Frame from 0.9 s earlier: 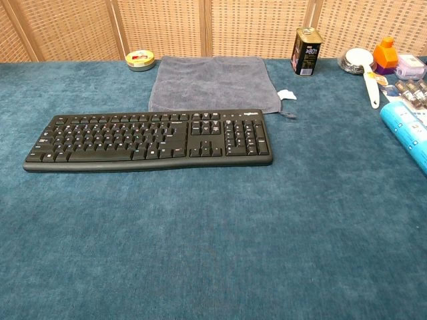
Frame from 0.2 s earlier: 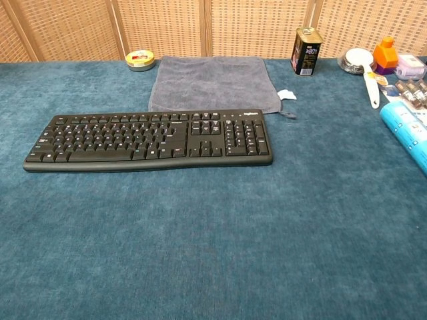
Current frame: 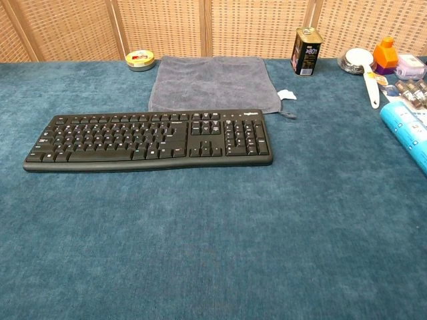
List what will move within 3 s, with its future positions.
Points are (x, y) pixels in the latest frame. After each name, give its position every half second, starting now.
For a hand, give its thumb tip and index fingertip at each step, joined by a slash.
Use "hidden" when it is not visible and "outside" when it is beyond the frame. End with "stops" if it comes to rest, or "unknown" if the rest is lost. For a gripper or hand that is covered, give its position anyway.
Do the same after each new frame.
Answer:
five-fingered robot hand: outside (9, 103)/(17, 108) (70, 123)/(67, 122) (86, 133)/(80, 131) (89, 131)/(83, 128) (71, 109)/(68, 105) outside

